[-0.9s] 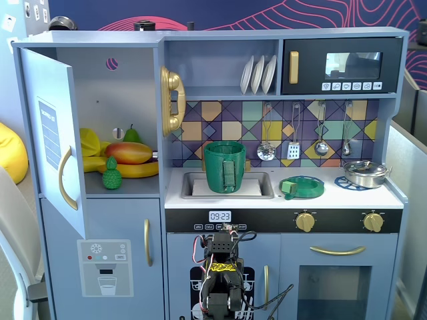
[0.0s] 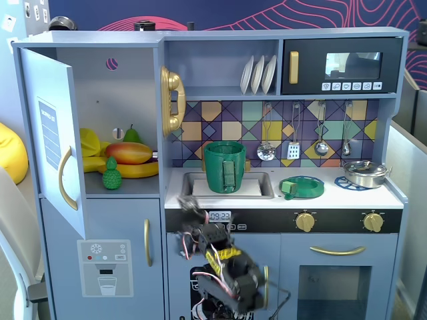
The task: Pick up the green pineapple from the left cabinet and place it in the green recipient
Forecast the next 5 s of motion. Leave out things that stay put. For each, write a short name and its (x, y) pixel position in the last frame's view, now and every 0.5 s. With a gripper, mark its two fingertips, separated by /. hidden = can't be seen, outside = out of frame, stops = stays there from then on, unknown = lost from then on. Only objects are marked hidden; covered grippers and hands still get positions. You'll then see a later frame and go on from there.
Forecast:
green toy pineapple: (111, 174) (111, 174) (111, 174) (111, 174) (111, 174) (113, 172) (114, 178) (155, 162) hidden hidden hidden
gripper: (189, 248)/(188, 248) (144, 191)/(137, 194) (132, 173)/(111, 179) (126, 170)/(99, 178) (123, 167)/(95, 176) (116, 164)/(103, 168) (113, 172)/(108, 176) (151, 156)/(145, 160) (208, 135)/(200, 137) (225, 120)/(218, 121) (232, 122)/(212, 124)

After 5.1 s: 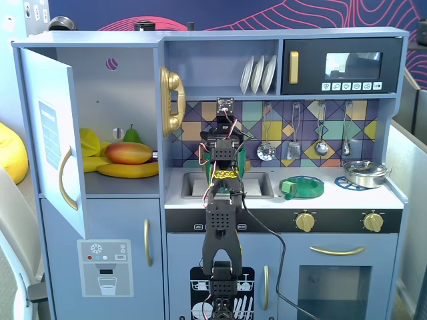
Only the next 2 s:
gripper: (232, 123)/(210, 124) (227, 136)/(202, 136) (230, 206)/(208, 207) (230, 273)/(216, 273) (232, 290)/(220, 288)

